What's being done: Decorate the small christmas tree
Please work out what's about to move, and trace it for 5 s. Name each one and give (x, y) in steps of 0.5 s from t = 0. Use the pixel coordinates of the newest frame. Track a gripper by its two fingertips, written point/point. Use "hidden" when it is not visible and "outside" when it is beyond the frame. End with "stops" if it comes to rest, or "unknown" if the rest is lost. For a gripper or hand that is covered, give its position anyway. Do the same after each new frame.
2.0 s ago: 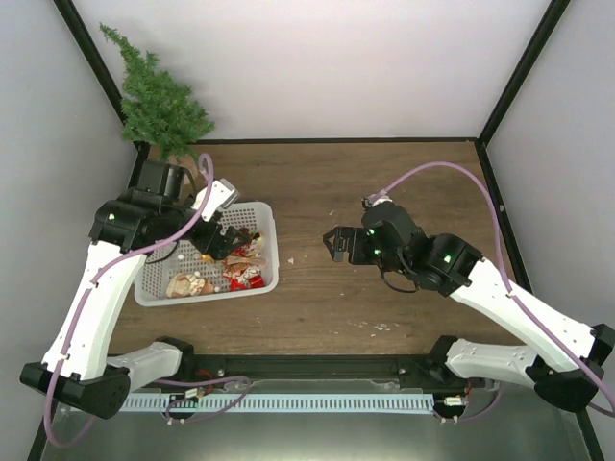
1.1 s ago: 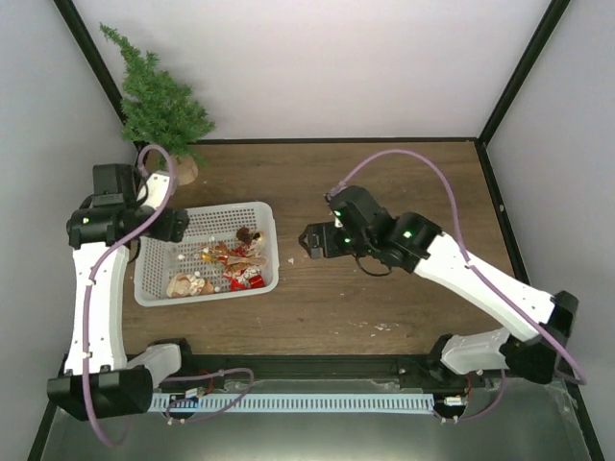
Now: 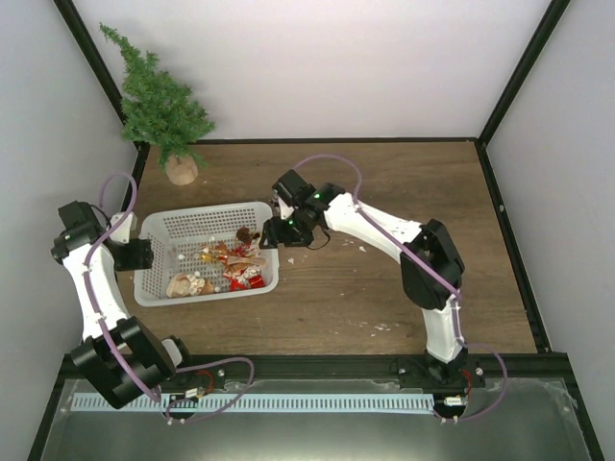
white perforated plastic basket: (207, 254) (215, 257) (225, 261) (235, 264) (236, 265) (236, 265) (240, 260) (249, 244) (242, 248) (233, 252) (229, 259)
string of white ball lights: (202, 260) (209, 264) (218, 269) (226, 273) (228, 274) (228, 274) (233, 269) (247, 255) (240, 262) (231, 268) (226, 275)
robot's left gripper: (122, 259)/(152, 256) (132, 252)/(161, 248) (136, 251)/(164, 248) (141, 251)/(168, 252) (153, 243)/(179, 250) (176, 223)/(194, 238) (192, 225)/(201, 234) (202, 233)/(205, 236) (197, 253)/(200, 254) (176, 255)/(180, 255) (175, 271)/(179, 272)
robot's right gripper: (263, 247)/(285, 246) (268, 259)/(274, 259) (289, 265)/(293, 265) (297, 247)/(304, 246) (283, 221)/(310, 215) (299, 221)/(331, 218) (313, 232)/(346, 232) (314, 233)/(348, 234) (317, 235)/(351, 234) (319, 237)/(352, 237) (320, 243)/(353, 242)

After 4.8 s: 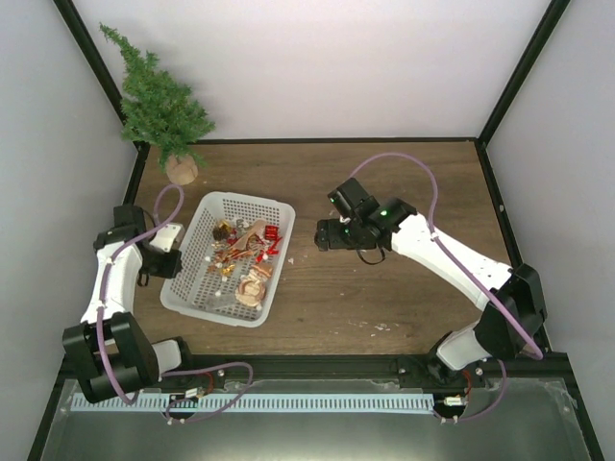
small green christmas tree: (162, 111) (162, 111) (162, 111) (162, 111) (162, 111) (162, 111) (162, 111) (162, 111) (175, 108) (173, 106) (167, 107)
robot's left gripper: (175, 268)/(179, 268) (169, 275)/(181, 278) (143, 226)/(165, 230) (114, 122)/(141, 124) (141, 119)/(162, 120) (137, 130)/(159, 132) (118, 84)/(148, 86) (105, 42)/(138, 44) (142, 40)/(142, 40) (140, 38)/(140, 38) (133, 38)/(147, 39)
robot's right gripper: (319, 239)/(353, 239) (318, 242)/(351, 240) (320, 237)/(355, 231) (322, 239)/(358, 238) (331, 238)/(369, 242) (322, 231)/(360, 233) (321, 232)/(359, 232) (320, 232)/(358, 231) (324, 233)/(363, 233) stops

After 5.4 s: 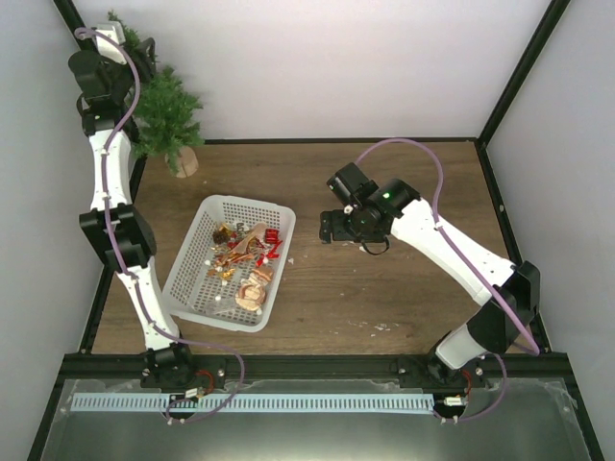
small green christmas tree: (161, 108) (164, 106) (168, 106) (207, 108) (255, 114) (290, 145) (317, 179) (329, 190) (332, 189) (331, 189) (328, 192)
robot's left gripper: (126, 38)/(148, 39) (124, 36)/(151, 37) (144, 42)/(145, 42) (185, 39)/(186, 39) (249, 50)/(250, 50) (304, 78)/(304, 78) (342, 127)/(342, 128) (351, 131)/(351, 133) (358, 136)/(358, 137) (357, 137)/(358, 140) (347, 133)/(354, 149)
robot's right gripper: (325, 234)/(363, 234) (325, 237)/(364, 237) (330, 240)/(369, 241) (348, 232)/(387, 240) (374, 240)/(413, 254) (381, 242)/(418, 260) (399, 236)/(431, 260) stops

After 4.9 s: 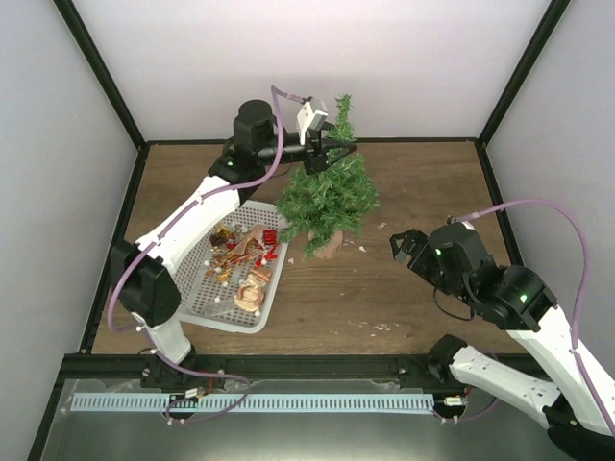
white perforated plastic basket: (226, 265) (226, 265) (226, 265) (226, 265) (226, 265) (226, 265) (221, 265) (212, 265) (207, 265) stops
string of white ball lights: (225, 279) (225, 279) (225, 279) (225, 279) (225, 279) (225, 279) (221, 278) (213, 277) (209, 277) stops
robot's left gripper: (349, 134)/(354, 147) (329, 130)/(343, 159) (296, 146)/(308, 180) (283, 178)/(294, 215) (206, 159)/(241, 191) (156, 193)/(187, 198) (186, 246)/(213, 259) (176, 259)/(203, 268) (160, 282)/(189, 290) (162, 300)/(189, 307) (158, 289)/(183, 300)
robot's right gripper: (396, 239)/(428, 262) (389, 237)/(424, 258) (387, 234)/(422, 254) (392, 238)/(428, 257) (390, 255)/(429, 263) (376, 262)/(413, 276) (354, 279)/(388, 284) (348, 272)/(381, 281) (347, 275)/(380, 284) (344, 282)/(378, 288) (345, 288)/(379, 292)

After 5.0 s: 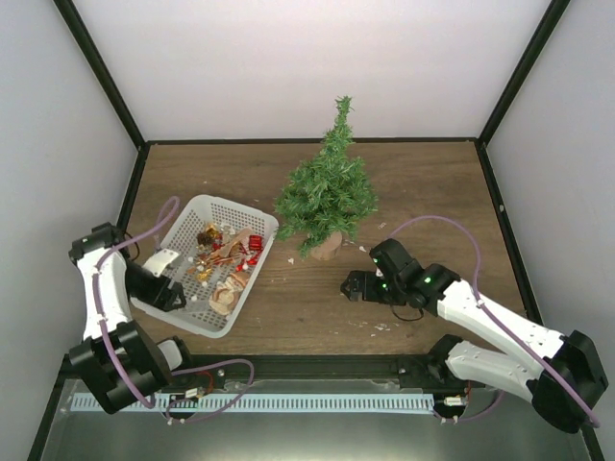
robot's left gripper: (160, 294)/(184, 305) (135, 240)/(165, 254) (137, 239)/(165, 249) (153, 244)/(171, 249) (162, 262)/(174, 265) (160, 271)/(167, 272) (157, 274)/(161, 274) (143, 274)/(152, 274) (154, 238)/(169, 243) (190, 248)/(202, 255) (192, 255)/(205, 261)

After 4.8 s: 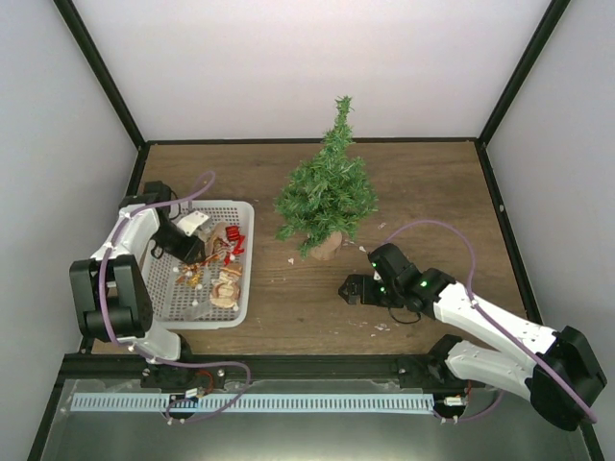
string of white ball lights: (200, 279) (200, 279) (200, 279) (200, 279) (200, 276) (199, 263) (198, 253) (199, 247) stops
robot's left gripper: (191, 253)/(204, 260) (195, 258)/(206, 264) (204, 268)/(213, 273) (209, 270)/(216, 275) (208, 266)/(208, 266) (191, 211)/(191, 211) (191, 184)/(191, 184) (192, 173)/(192, 173) (195, 173)/(195, 173) (200, 175)/(200, 175) (200, 179)/(200, 179)
robot's right gripper: (343, 291)/(376, 295) (342, 293)/(375, 296) (342, 294)/(375, 298) (341, 295)/(375, 298) (341, 296)/(375, 299) (340, 284)/(373, 285) (307, 254)/(336, 234) (249, 267)/(275, 235) (207, 246)/(236, 214) (189, 237)/(218, 206) (199, 214)/(200, 212)

